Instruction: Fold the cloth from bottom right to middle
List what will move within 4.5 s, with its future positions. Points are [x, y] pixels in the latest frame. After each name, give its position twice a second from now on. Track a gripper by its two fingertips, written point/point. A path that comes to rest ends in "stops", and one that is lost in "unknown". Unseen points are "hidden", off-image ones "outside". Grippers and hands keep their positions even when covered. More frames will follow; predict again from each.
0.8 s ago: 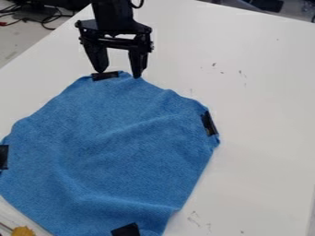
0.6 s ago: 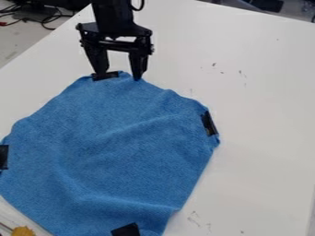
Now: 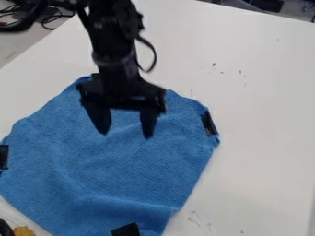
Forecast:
blue cloth with black tape: [106, 158] [106, 158] [106, 158] [108, 155] [110, 154] [108, 146] [105, 133] [102, 121] stops
black robot gripper: [104, 134]/[148, 138] [107, 203]/[151, 206] [112, 222]/[156, 224] [127, 218]/[153, 217] [135, 205]/[148, 203] [131, 177]/[141, 175] [121, 140]/[131, 137] [111, 103]/[121, 99] [103, 100]/[126, 94] [106, 78]/[136, 82]

